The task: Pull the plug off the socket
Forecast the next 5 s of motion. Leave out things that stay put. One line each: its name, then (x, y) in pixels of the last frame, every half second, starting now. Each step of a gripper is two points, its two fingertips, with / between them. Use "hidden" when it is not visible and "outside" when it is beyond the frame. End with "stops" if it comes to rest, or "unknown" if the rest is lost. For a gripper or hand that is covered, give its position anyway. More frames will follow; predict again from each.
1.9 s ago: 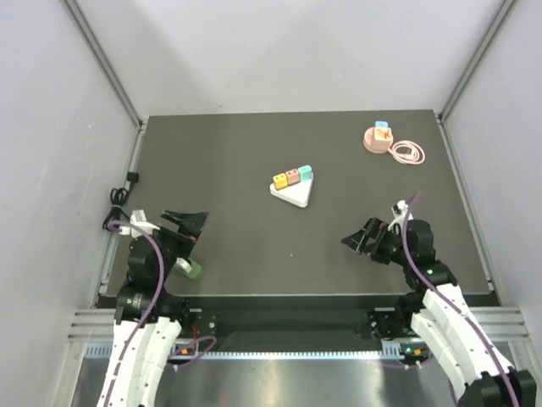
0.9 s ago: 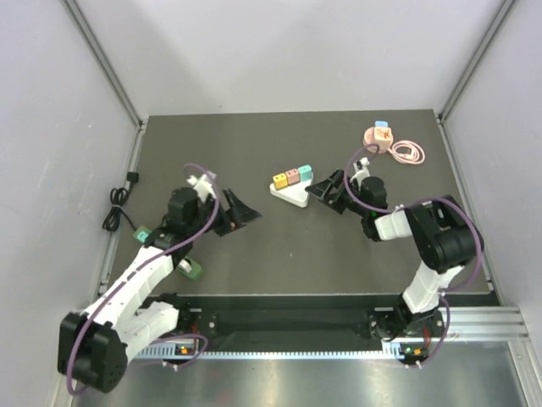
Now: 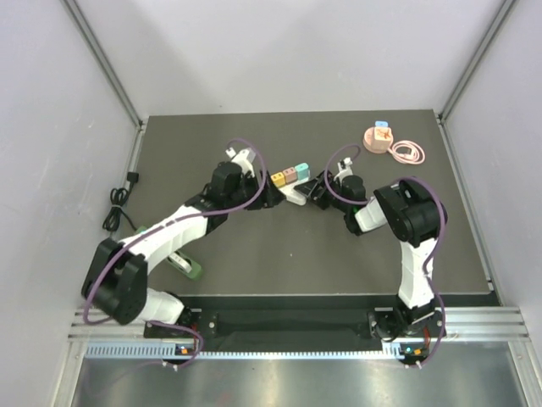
yellow plug: (278, 179) (275, 178) (274, 178) (273, 177) (274, 178) (275, 179) (273, 179) (278, 178) (277, 172) (253, 164) (211, 200)
teal plug: (302, 170) (299, 169) (298, 169) (298, 168) (298, 167) (295, 166) stops
robot's left gripper: (267, 199)/(284, 197) (263, 180)/(280, 184) (263, 186)/(275, 191) (268, 182)/(278, 186) (272, 180)/(279, 183) (271, 182)/(279, 185) (269, 182)/(277, 182) (273, 183)/(282, 187) (269, 180)/(277, 180) (256, 169)/(265, 168) (202, 208)/(210, 203)

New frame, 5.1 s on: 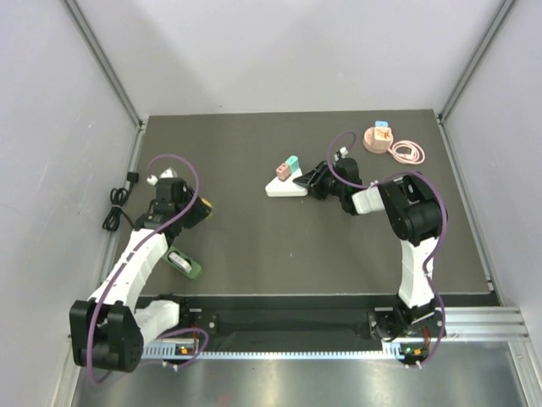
yellow plug: (205, 206) (205, 232) (201, 239) (196, 242) (194, 240) (194, 240) (194, 240) (194, 240) (194, 240) hidden (194, 240)
robot's left gripper: (202, 215)/(210, 210) (202, 238)/(208, 232) (200, 243)/(207, 237) (189, 236)/(210, 219) (226, 200)/(249, 193) (268, 174)/(290, 176) (275, 176)/(292, 180) (279, 173)/(287, 175) (277, 172)/(284, 171) (280, 173)/(288, 176) (275, 173)/(283, 172)

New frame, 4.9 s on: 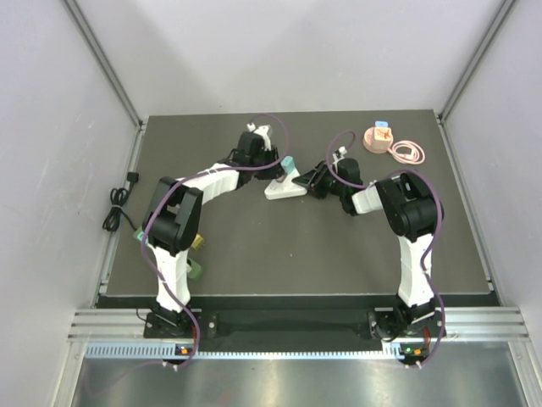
pink plug: (279, 173) hidden (277, 173) (266, 164) (215, 188) (181, 211) (181, 217) (179, 219) (178, 220) hidden hidden
robot's left gripper: (275, 172)/(283, 172) (277, 174)/(285, 176) (272, 172)/(280, 173) (263, 161)/(272, 161) (190, 189)/(197, 185) (178, 213)/(185, 207) (178, 219)/(184, 213) (169, 220)/(185, 205) (188, 180)/(204, 170) (258, 157)/(282, 156) (276, 164)/(293, 166)

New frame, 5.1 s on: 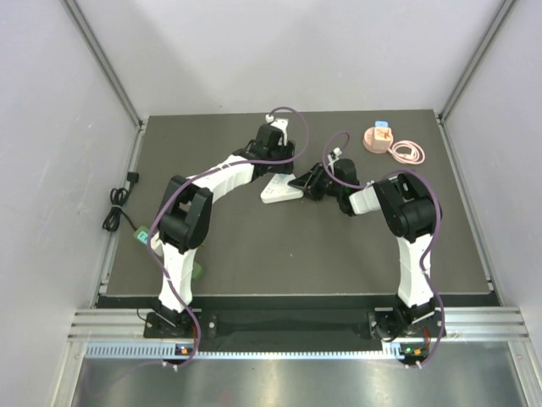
teal plug: (283, 167) (283, 167) hidden hidden (284, 162) hidden (241, 238) (230, 250) (223, 251) (218, 247) (218, 247)
robot's left gripper: (276, 165)/(292, 167) (278, 165)/(287, 166) (282, 166)/(290, 169) (277, 166)/(285, 166) (276, 164)/(285, 164) (269, 158)/(278, 159) (239, 220)/(248, 219) (223, 249)/(231, 245) (210, 247)/(219, 243) (203, 236)/(230, 226) (218, 225)/(242, 214)

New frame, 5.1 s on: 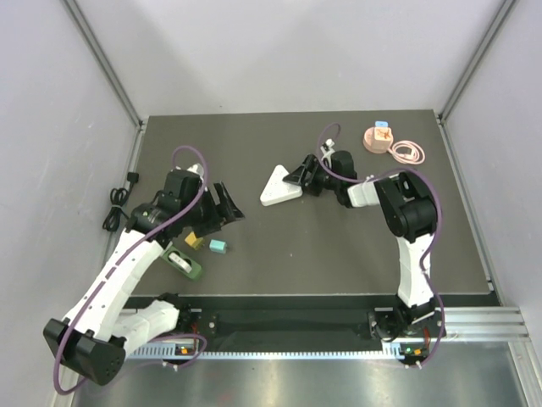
round pink socket with coiled cord: (390, 144) (390, 144) (390, 144) (390, 144) (390, 144) (390, 144) (390, 144) (390, 144) (390, 146) (391, 171) (379, 170)
robot's left gripper: (220, 228)/(243, 216) (230, 219)/(250, 208) (262, 179)/(280, 173) (293, 151)/(310, 149) (332, 127)/(345, 129) (334, 145)/(346, 147) (331, 143)/(344, 146) (329, 143)/(341, 145) (332, 141)/(343, 142) (333, 145)/(343, 145) (334, 147)/(346, 149)
robot's right gripper: (285, 180)/(296, 187) (297, 183)/(316, 187) (317, 183)/(340, 187) (364, 179)/(385, 192) (406, 150)/(428, 167) (379, 126)/(403, 137) (379, 128)/(399, 134) (368, 135)/(388, 140) (372, 138)/(387, 141) (375, 163)/(390, 167) (356, 160)/(376, 170)

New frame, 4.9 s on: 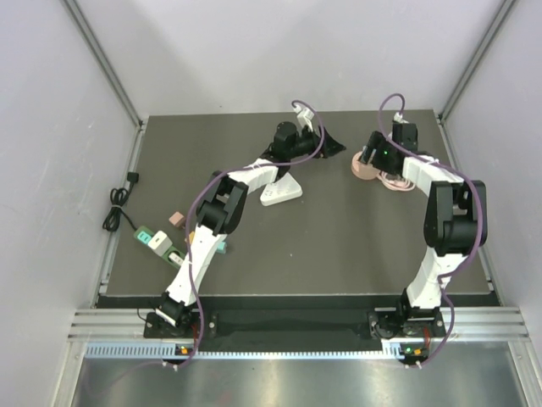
round pink socket with coiled cord: (379, 170) (377, 170) (378, 170) (377, 171) (376, 172) (376, 172) (375, 172) (372, 174) (367, 178) (364, 179) (362, 180)
robot's left gripper: (334, 146)/(345, 147) (338, 150)/(352, 155) (359, 155)/(379, 165) (356, 150)/(377, 159) (354, 150)/(375, 160) (353, 156)/(373, 165) (352, 156)/(371, 164) (348, 157)/(367, 165) (346, 161)/(363, 170) (347, 159)/(362, 168) (350, 155)/(365, 164)
robot's right gripper: (360, 160)/(378, 167) (365, 153)/(378, 164) (392, 165)/(393, 165) (374, 167)/(374, 167) (389, 168)/(389, 168) (388, 167)/(388, 168) (380, 165)/(385, 171) (376, 159)/(384, 168) (371, 161)/(379, 171) (370, 160)/(376, 169) (369, 165)/(375, 175)

